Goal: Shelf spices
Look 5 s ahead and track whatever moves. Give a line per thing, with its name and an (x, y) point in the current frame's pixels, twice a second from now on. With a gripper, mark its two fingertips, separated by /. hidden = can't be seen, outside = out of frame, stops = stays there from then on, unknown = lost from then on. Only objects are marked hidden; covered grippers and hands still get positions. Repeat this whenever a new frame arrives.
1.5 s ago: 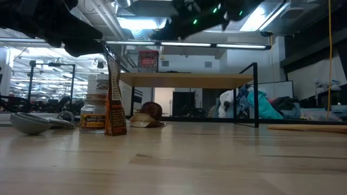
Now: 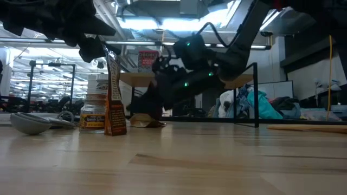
tan spice pouch: (146, 120) (147, 121) (148, 122) (171, 122) (204, 123) (213, 125) (218, 126) stops
robot's left gripper: (120, 51)/(115, 34) (118, 49)/(112, 30) (118, 48)/(111, 30) (119, 48)/(111, 30) (122, 35)/(115, 14) (124, 28)/(117, 3) (129, 7)/outside (152, 26)/(150, 4) (162, 32)/(163, 12) (163, 33)/(163, 16) (165, 54)/(167, 43)
robot's right gripper: (127, 107)/(132, 111) (130, 120)/(135, 124) (136, 132)/(139, 136) (164, 133)/(163, 139) (198, 130)/(195, 137) (214, 128)/(206, 136) (206, 96)/(199, 108) (237, 94)/(227, 108) (256, 100)/(238, 119) (240, 86)/(229, 114) (246, 87)/(244, 116)

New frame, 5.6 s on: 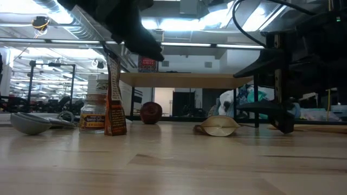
orange seasoning packet: (114, 93) (114, 93) (114, 93) (114, 93) (117, 94) (120, 96) (123, 96) (129, 93) (140, 84) (173, 52) (175, 54)
tan spice pouch: (218, 126) (218, 126) (203, 127) stops
robot's left gripper: (163, 58)/(161, 51) (156, 45)/(149, 35) (144, 27)/(133, 13) (128, 38)/(111, 31) (129, 36)/(112, 31) (129, 36)/(111, 30) (129, 36)/(111, 30) (126, 34)/(105, 26) (120, 17)/(99, 6) (110, 1)/outside (103, 16)/(86, 4)
robot's right gripper: (239, 91)/(243, 121) (218, 103)/(219, 123) (170, 79)/(175, 100) (149, 53)/(165, 71) (106, 65)/(133, 79) (104, 84)/(132, 94) (116, 90)/(142, 95) (124, 93)/(142, 95) (138, 78)/(140, 78) (170, 47)/(171, 47) (175, 29)/(175, 29)

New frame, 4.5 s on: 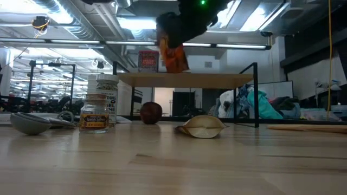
orange seasoning packet: (173, 52) (175, 54) (176, 56) (178, 57) (175, 57) (175, 57) (175, 58) stops
robot's left gripper: (110, 1)/outside (103, 16)/(86, 4) (101, 14)/outside (104, 5)/outside (104, 6)/outside (104, 6)/outside (104, 6)/outside (104, 6)/outside (104, 6)/outside (104, 7)/outside (103, 9)/outside
robot's right gripper: (170, 47)/(171, 47) (175, 29)/(175, 29) (176, 47)/(176, 47) (177, 57)/(177, 57) (174, 58)/(174, 59) (173, 58)/(174, 58) (173, 58)/(174, 59) (174, 62)/(179, 61) (174, 61)/(178, 60) (175, 52)/(180, 51) (180, 32)/(185, 35)

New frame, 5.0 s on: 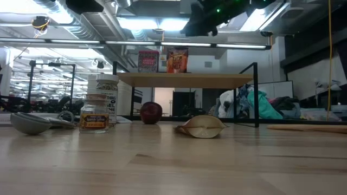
white-lidded bagel seasoning jar: (106, 101) (106, 101) (106, 101) (106, 101) (106, 101) (106, 101) (98, 101) (94, 101) stops
robot's left gripper: (103, 9)/outside (98, 20)/(81, 7) (90, 47)/(75, 37) (95, 67)/(83, 57) (97, 70)/(86, 58) (98, 69)/(85, 59) (97, 71)/(85, 62) (97, 75)/(93, 70) (94, 80)/(89, 72) (94, 91)/(93, 85) (106, 100)/(105, 96)
robot's right gripper: (180, 32)/(185, 35) (169, 10)/(170, 21) (143, 58)/(146, 63) (126, 80)/(130, 84) (121, 76)/(125, 79) (119, 79)/(124, 82) (105, 87)/(111, 89) stops

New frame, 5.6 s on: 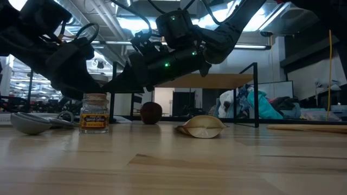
white-lidded bagel seasoning jar: (95, 101) (95, 101) (95, 100) (95, 99) (103, 99) (102, 99) (97, 99) (97, 99) (95, 99) (89, 99) (87, 99)
robot's left gripper: (105, 103)/(107, 96) (104, 103)/(104, 98) (103, 103)/(103, 100) (106, 103)/(102, 100) (114, 105)/(109, 103) (114, 104)/(109, 102) (114, 107)/(108, 103) (113, 106)/(108, 103) (114, 102)/(110, 96) (114, 86)/(110, 77) (114, 81)/(110, 72)
robot's right gripper: (104, 89)/(111, 91) (104, 88)/(111, 90) (102, 84)/(108, 87) (100, 78)/(106, 82) (99, 76)/(103, 82) (96, 74)/(101, 80) (96, 76)/(100, 80) (97, 76)/(101, 81) (96, 75)/(101, 80) (96, 73)/(101, 78) (96, 71)/(101, 76)

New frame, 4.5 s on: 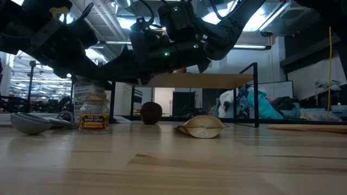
white-lidded bagel seasoning jar: (89, 99) (87, 99) (85, 100) (83, 100) stops
gray measuring spoons: (41, 123) (39, 123) (37, 123) (34, 123) (31, 122) stops
robot's left gripper: (114, 86)/(110, 77) (114, 81)/(110, 72) (115, 67)/(110, 58) (96, 53)/(90, 44) (81, 63)/(74, 56) (81, 71)/(74, 65) (81, 71)/(75, 63) (80, 74)/(73, 67) stops
robot's right gripper: (96, 73)/(101, 78) (96, 71)/(101, 76) (94, 61)/(100, 67) (95, 66)/(101, 71) (95, 64)/(101, 69) (95, 61)/(100, 67) (95, 61)/(100, 67) (93, 57)/(97, 63) (89, 54)/(101, 68) (84, 52)/(100, 67) (81, 71)/(99, 82)

